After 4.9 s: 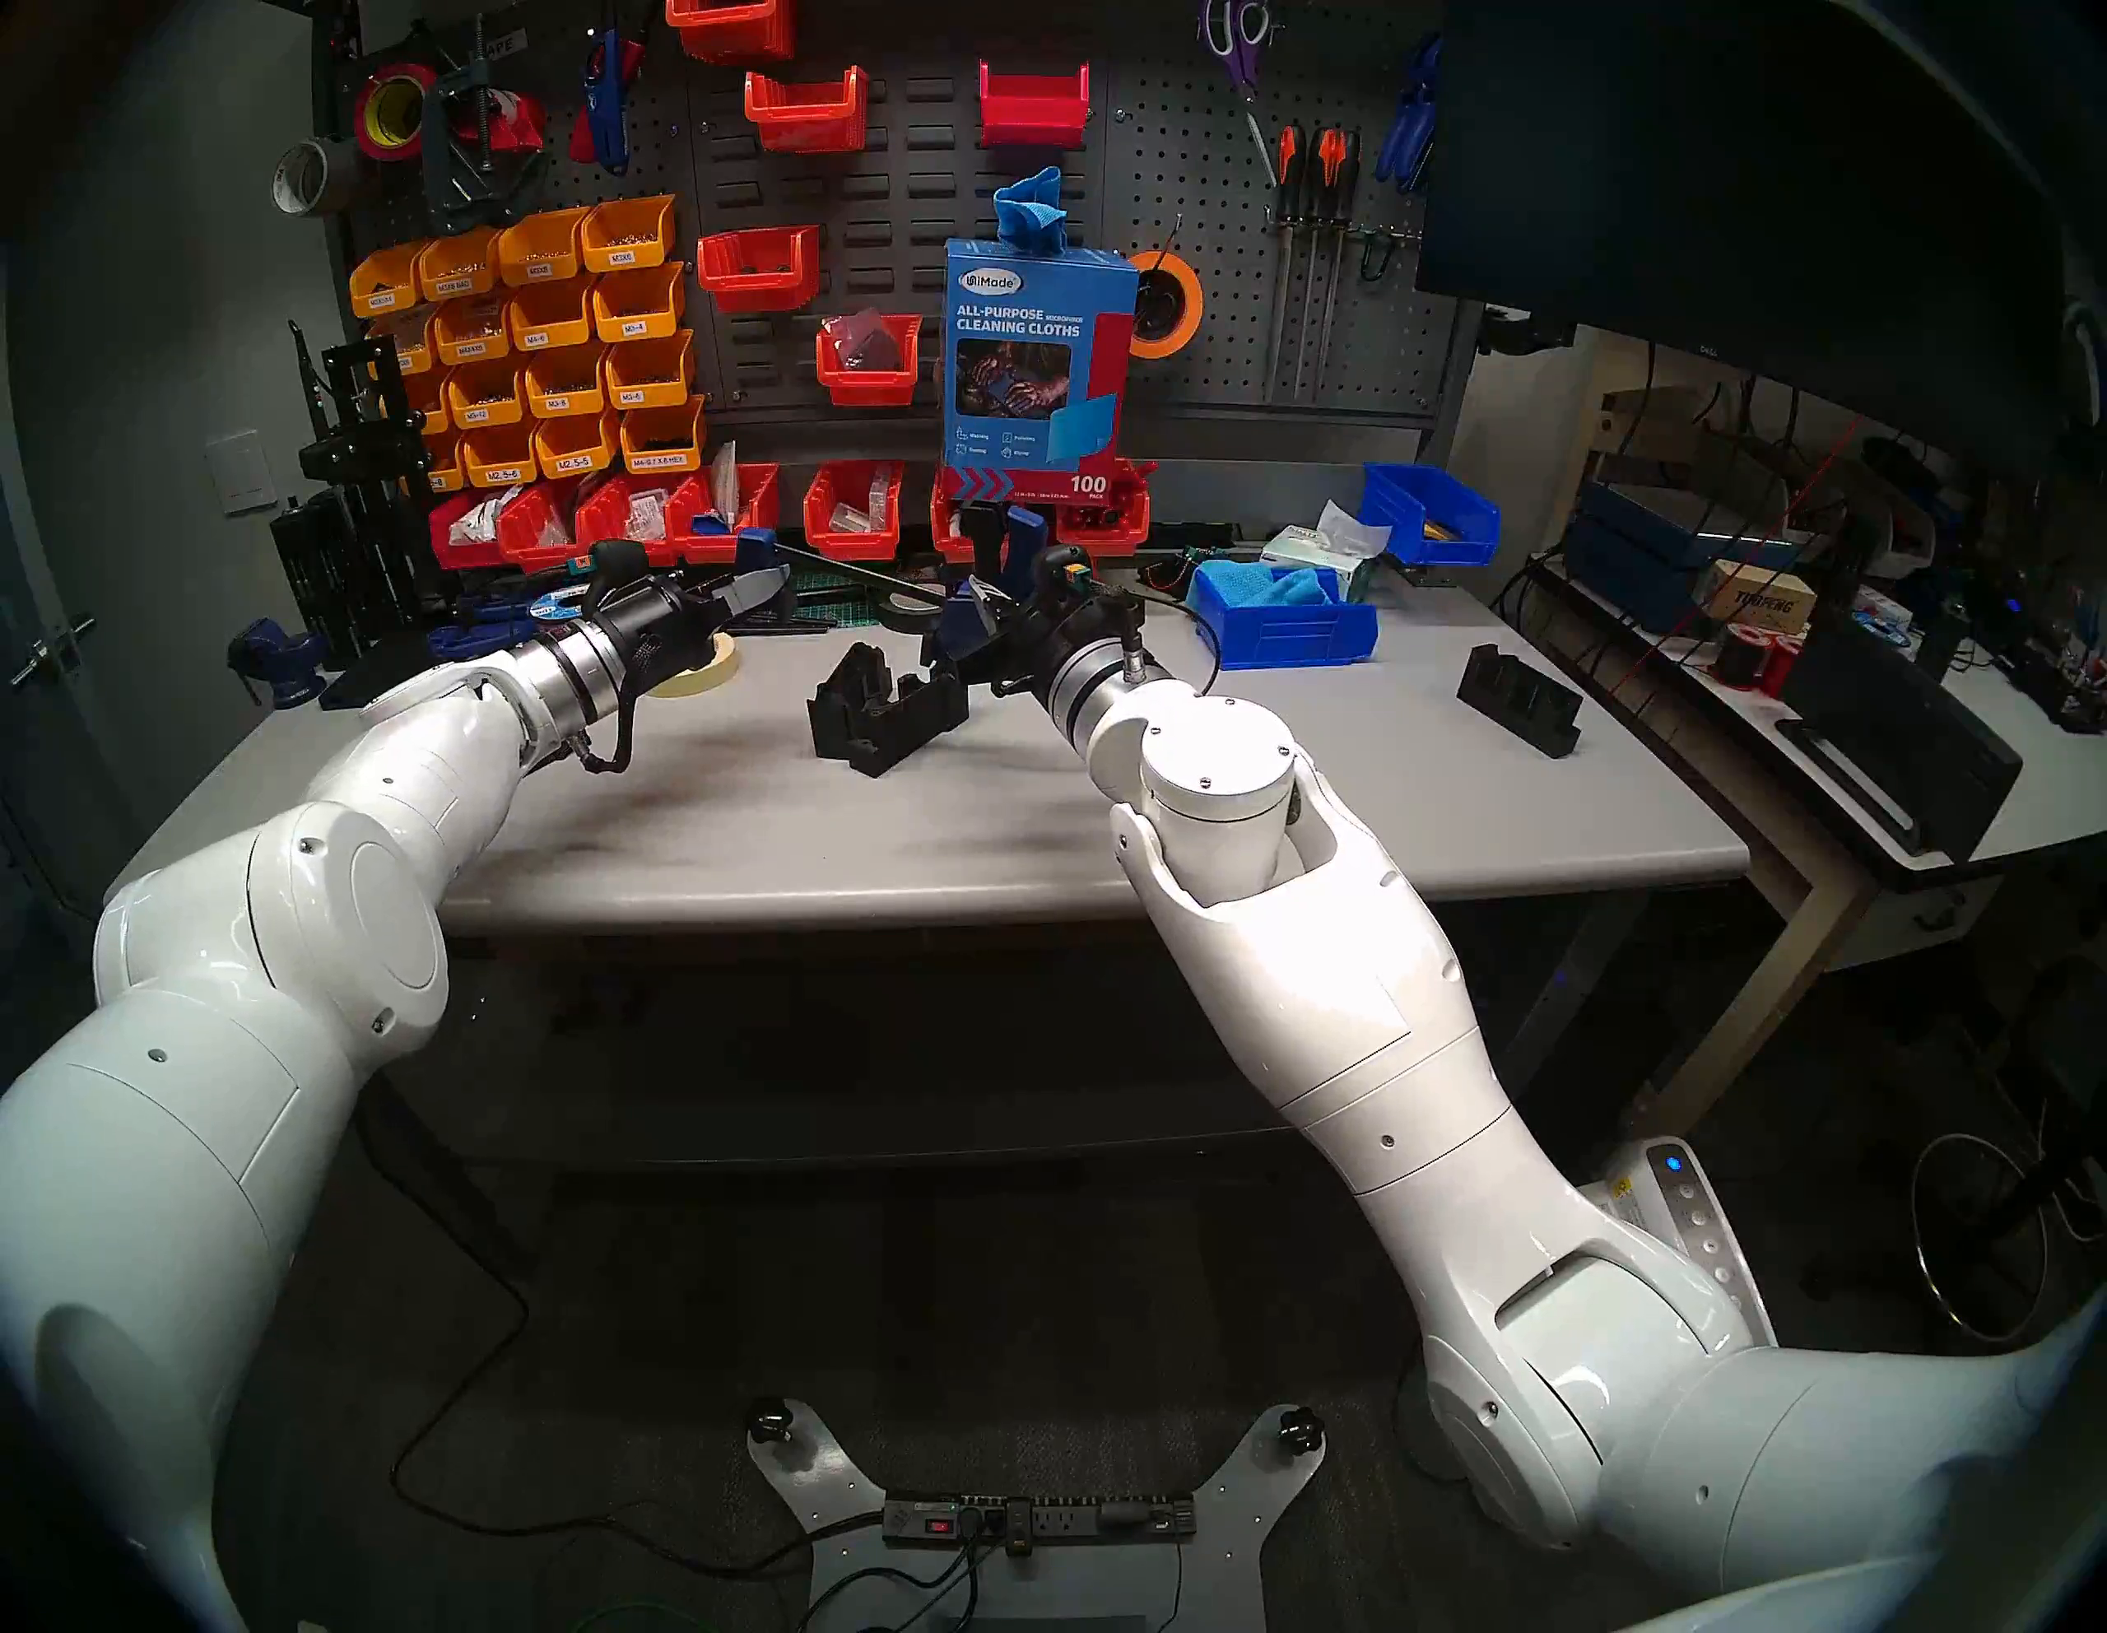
blue and black bar clamp: (925, 586) (930, 594) (923, 608) (919, 623) (923, 641) (929, 659) (932, 672) stops
robot's left gripper: (742, 584)/(746, 582) (754, 586)/(758, 584) (746, 610)/(749, 608) (744, 630)/(747, 628) (754, 650)/(759, 648) (767, 675)/(770, 673) stops
robot's right gripper: (1028, 594)/(1004, 602) (1040, 599)/(1017, 607) (1026, 611)/(1003, 619) (1019, 623)/(996, 631) (1022, 632)/(999, 639) (1026, 650)/(1004, 658) (1026, 665)/(1005, 673) (1025, 680)/(1003, 687) (1021, 678)/(1000, 685) (1025, 675)/(991, 687) (1039, 673)/(973, 697)

